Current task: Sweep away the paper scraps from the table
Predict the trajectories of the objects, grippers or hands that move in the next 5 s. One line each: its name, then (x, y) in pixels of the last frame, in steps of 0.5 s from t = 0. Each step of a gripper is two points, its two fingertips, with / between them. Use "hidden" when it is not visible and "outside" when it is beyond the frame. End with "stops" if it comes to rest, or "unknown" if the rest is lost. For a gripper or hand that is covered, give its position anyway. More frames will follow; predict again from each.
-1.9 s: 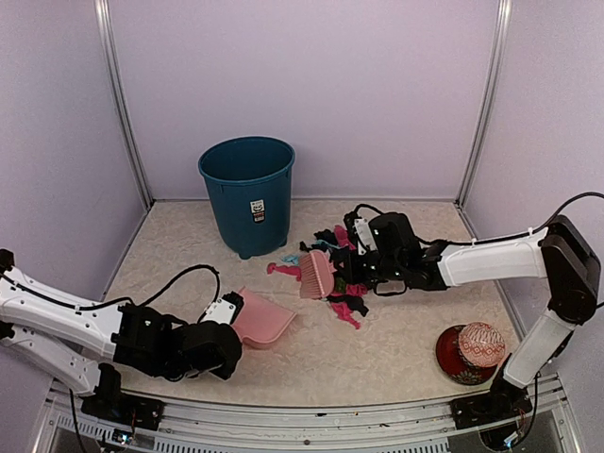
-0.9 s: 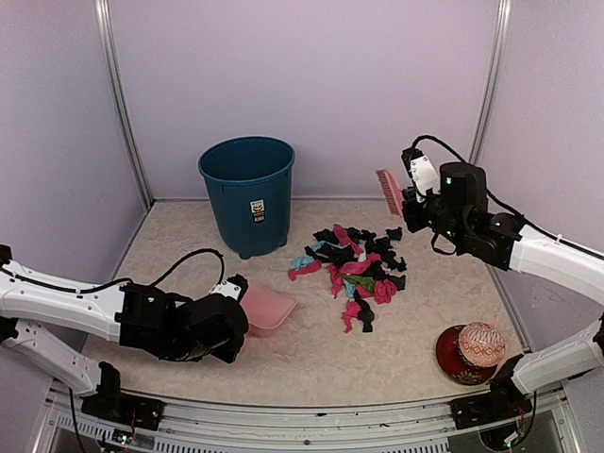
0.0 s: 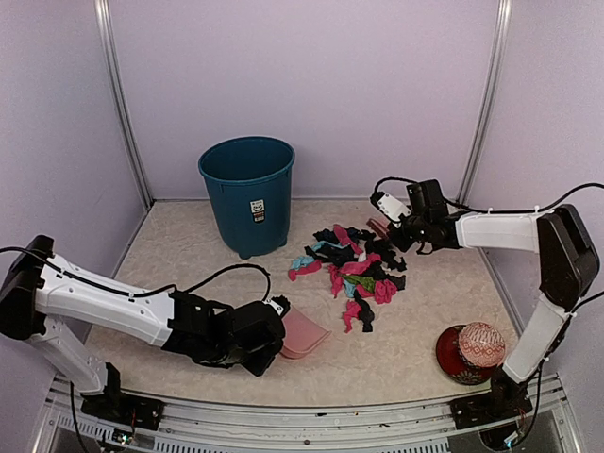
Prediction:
pink dustpan: (294, 334) (304, 328) (313, 321) (315, 319) (312, 312) (311, 296) (312, 254) (314, 213) (289, 159) (265, 137) (252, 143)
pink hand brush: (383, 232) (363, 253) (343, 274) (345, 271) (374, 247) (397, 238) (400, 242) (402, 247) (397, 251) (393, 252) (392, 252)
pile of coloured paper scraps: (353, 268) (342, 278) (331, 287) (327, 291) (324, 289) (324, 284) stops
robot's left gripper: (263, 345)/(271, 351) (279, 340)/(287, 345) (289, 334)/(297, 339) (293, 333)/(301, 337) (286, 330)/(294, 334) (290, 315)/(298, 319) (296, 284)/(305, 287) (288, 238)/(298, 241) (267, 167)/(277, 168) (236, 152)/(244, 150) (233, 165)/(239, 160)
robot's right gripper: (390, 227)/(391, 226) (370, 248)/(370, 247) (355, 270)/(355, 269) (353, 273)/(354, 272) (386, 241)/(387, 240) (409, 238)/(410, 237) (419, 248)/(420, 248) (417, 248)/(418, 247) (410, 250)/(411, 250) (405, 250)/(406, 249) (405, 250)/(406, 250)

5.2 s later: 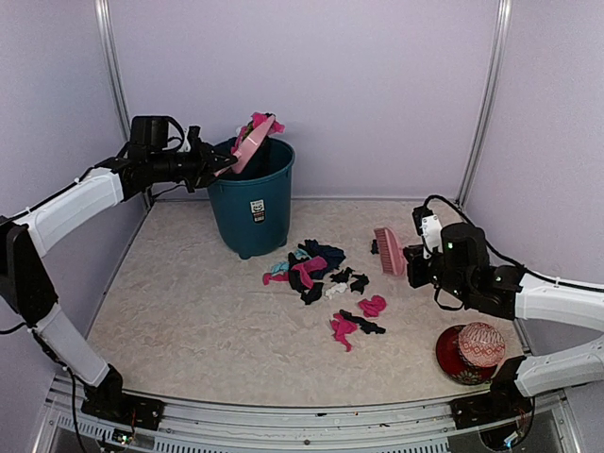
pink dustpan: (250, 147) (257, 127) (252, 115) (242, 115) (225, 133) (209, 162) (208, 173) (220, 179) (248, 196) (277, 230) (294, 294)
pink hand brush: (393, 252) (393, 250) (387, 238) (362, 228) (324, 232) (291, 250) (294, 261) (329, 266) (366, 243) (394, 211) (396, 218)
pile of coloured paper scraps: (325, 284) (325, 284) (325, 284) (325, 284) (325, 284) (326, 284) (333, 284) (347, 283) stops
robot's left gripper: (233, 168)/(236, 161) (241, 152)/(240, 143) (236, 142)/(233, 134) (224, 146)/(224, 138) (199, 163)/(202, 158) (185, 196)/(191, 194) (183, 201)/(190, 200) (194, 207)/(201, 205) (218, 217)/(226, 217) (250, 262)/(259, 266) (260, 320)/(269, 326)
robot's right gripper: (407, 250)/(408, 250) (408, 250)/(410, 250) (408, 244)/(409, 244) (392, 218)/(393, 218) (347, 239)/(347, 240) (307, 246)/(307, 246) (311, 258)/(312, 258) (352, 261)/(353, 261) (382, 238)/(382, 239) (420, 207)/(421, 207) (404, 223)/(405, 223)

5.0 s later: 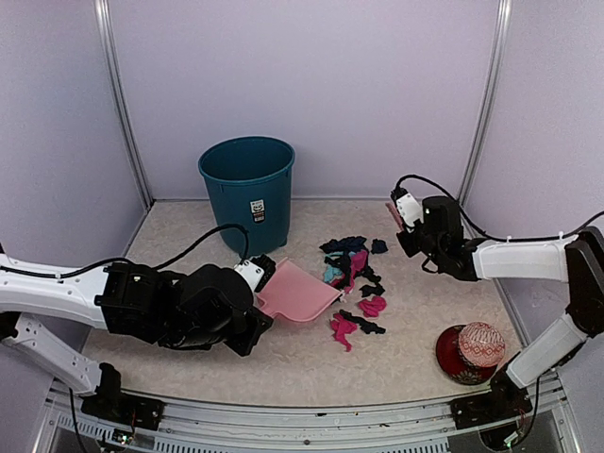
pink dustpan: (294, 293) (294, 330) (294, 347) (294, 346) (298, 335) (302, 326) (302, 322) (299, 320) (292, 313) (291, 291) (295, 251)
pink hand brush: (397, 218) (376, 229) (363, 240) (349, 254) (336, 275) (326, 295) (330, 290) (349, 262) (365, 247) (384, 246) (394, 248)
pile of coloured paper scraps: (351, 282) (351, 282) (350, 283) (344, 290) (335, 300) (329, 312) (327, 313) (325, 309) (320, 303) (318, 289) (328, 279)
robot's left gripper: (260, 317)/(269, 323) (259, 349)/(268, 355) (261, 358)/(269, 365) (259, 356)/(267, 362) (265, 348)/(273, 353) (273, 341)/(280, 346) (275, 338)/(283, 342) (273, 337)/(281, 340) (263, 333)/(271, 336) (263, 312)/(271, 315) (271, 274)/(280, 277)
robot's right gripper: (407, 221)/(407, 221) (380, 231)/(381, 230) (369, 241)/(370, 240) (355, 252)/(356, 251) (342, 271)/(343, 270) (334, 294)/(334, 293) (341, 290)/(342, 289) (364, 270)/(364, 269) (378, 255)/(379, 254) (396, 250)/(397, 250) (408, 250)/(409, 249)

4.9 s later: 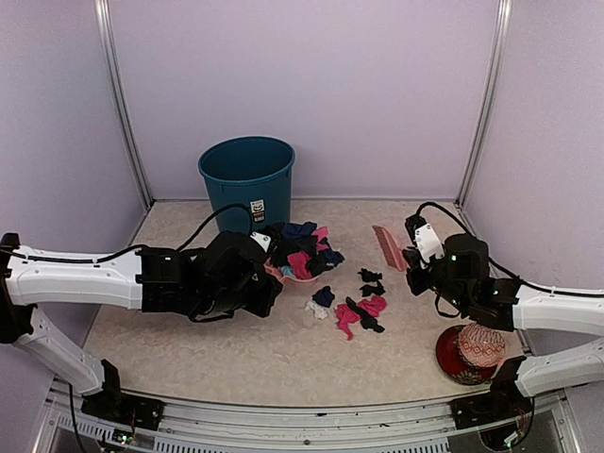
pink dustpan: (296, 261) (289, 218) (275, 166) (267, 141) (264, 136) (259, 127) (253, 116) (258, 124) (282, 169) (298, 214) (300, 245)
pink hand brush: (394, 248) (394, 248) (393, 248) (391, 249) (391, 249) (390, 250) (379, 249) (338, 267) (315, 309) (330, 299) (356, 285)
pile of coloured paper scraps: (321, 272) (349, 301) (351, 303) (351, 303) (351, 303) (351, 303) (351, 303) (351, 303) (352, 303) (357, 304) (364, 304)
robot's left gripper: (269, 284)/(279, 288) (266, 240)/(275, 242) (244, 173)/(253, 172) (248, 168)/(254, 164) (243, 163)/(245, 156) (244, 155)/(243, 147) (235, 146)/(234, 138) (235, 157)/(237, 151) (250, 204)/(257, 203) (265, 244)/(273, 248) (266, 271)/(274, 276)
robot's right gripper: (406, 251)/(407, 251) (409, 252)/(409, 251) (407, 250)/(408, 250) (406, 251)/(407, 251) (406, 252)/(407, 251) (406, 253)/(407, 252) (399, 249)/(400, 248) (364, 262)/(365, 262) (338, 299)/(339, 299) (357, 288)/(358, 288) (379, 276)/(380, 277)

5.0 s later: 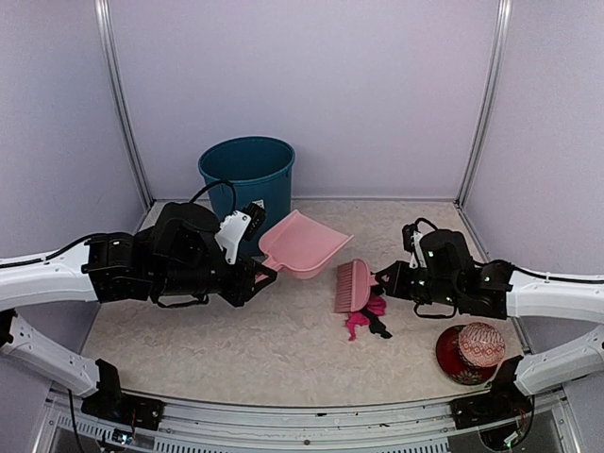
pink dustpan: (300, 245) (304, 273) (309, 301) (312, 327) (307, 342) (303, 355) (320, 346) (328, 339) (331, 339) (332, 342) (333, 345)
pink hand brush: (357, 285) (391, 300) (414, 304) (420, 288) (408, 259) (392, 259) (371, 279) (351, 301) hidden hidden (382, 307)
pile of coloured paper scraps: (364, 304) (365, 304) (366, 303) (367, 302) (367, 302) (367, 302) (363, 307) (351, 322) (348, 328) stops
robot's left gripper: (266, 271)/(274, 276) (268, 294)/(276, 299) (275, 326)/(282, 332) (277, 345)/(285, 352) (270, 356)/(277, 363) (269, 366)/(276, 373) (288, 358)/(295, 365) (295, 348)/(303, 353) (295, 352)/(303, 358) (297, 357)/(304, 363) (297, 360)/(304, 366)
robot's right gripper: (379, 276)/(380, 277) (406, 284)/(407, 284) (436, 295)/(437, 295) (438, 282)/(439, 282) (424, 245)/(425, 245) (401, 250)/(402, 249) (380, 271)/(381, 270) (353, 299)/(354, 299) (369, 285)/(369, 285) (415, 280)/(416, 279) (395, 297)/(396, 296)

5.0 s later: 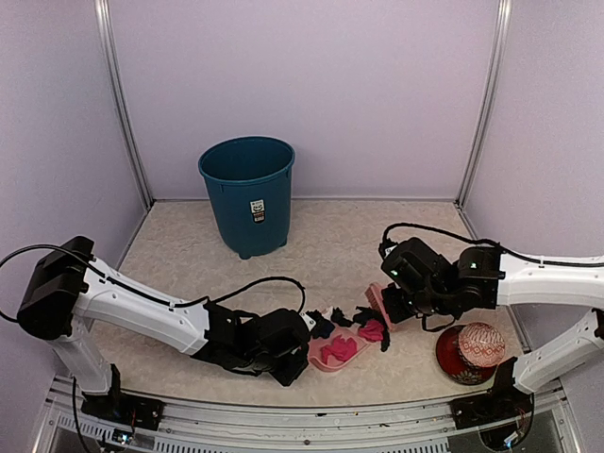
pink dustpan: (333, 345) (333, 345) (334, 344) (335, 341) (328, 331) (321, 322) (314, 312) (306, 256) (297, 197) (288, 157) (278, 137)
pink hand brush: (382, 307) (350, 316) (349, 308) (367, 297) (382, 296) (397, 296) (412, 295) (407, 294) (401, 292) (396, 290) (392, 290)
pile of coloured paper scraps: (346, 332) (333, 338) (330, 338) (334, 338) (327, 328) (319, 318) (312, 307) (304, 249) (296, 188) (286, 147) (277, 127)
robot's left gripper: (297, 360)/(304, 366) (298, 360)/(305, 366) (301, 360)/(308, 365) (301, 359)/(308, 364) (299, 357)/(306, 363) (289, 350)/(296, 355) (284, 333)/(292, 337) (288, 291)/(297, 293) (278, 225)/(287, 226) (263, 170)/(271, 169) (255, 155)/(260, 151)
robot's right gripper: (389, 297)/(390, 297) (359, 308)/(359, 307) (363, 298)/(364, 297) (381, 288)/(382, 287) (400, 282)/(401, 281) (417, 287)/(418, 286) (426, 289)/(427, 289) (425, 289)/(426, 289) (418, 285)/(419, 285) (408, 283)/(408, 283) (405, 283)/(406, 283)

